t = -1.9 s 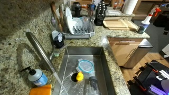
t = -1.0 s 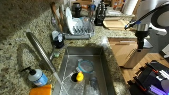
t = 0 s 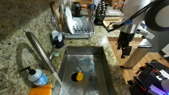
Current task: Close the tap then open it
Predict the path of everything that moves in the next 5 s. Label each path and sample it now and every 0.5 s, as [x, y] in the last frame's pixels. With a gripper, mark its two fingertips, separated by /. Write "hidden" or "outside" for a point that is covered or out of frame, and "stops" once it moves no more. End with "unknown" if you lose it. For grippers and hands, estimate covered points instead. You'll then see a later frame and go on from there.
gripper: [118, 49]/[122, 57] [106, 60]/[113, 69] [90, 55]/[93, 66] [88, 53]/[89, 63] [73, 49]/[72, 57] [70, 48]/[67, 55] [70, 46]/[65, 51] [69, 47]/[64, 51] [58, 43]/[53, 48] [60, 44]/[55, 50] [66, 38]/[60, 42]

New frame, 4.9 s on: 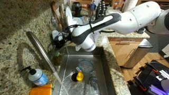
gripper: [64, 39]/[58, 43] [69, 38]/[63, 41] [62, 44]/[55, 47] [59, 47]/[53, 49] [52, 51]/[47, 55] [52, 47]/[46, 51] [56, 39]/[49, 43] [58, 40]/[51, 44] [58, 40]/[52, 44] [61, 50]/[55, 54] [55, 46]/[48, 49]

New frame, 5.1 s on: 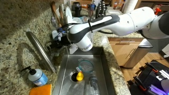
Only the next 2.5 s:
gripper: [55, 46]/[48, 49] [55, 45]/[48, 48] [56, 43]/[50, 46] [58, 42]/[52, 46] [57, 35]/[50, 39] [64, 28]/[56, 31]

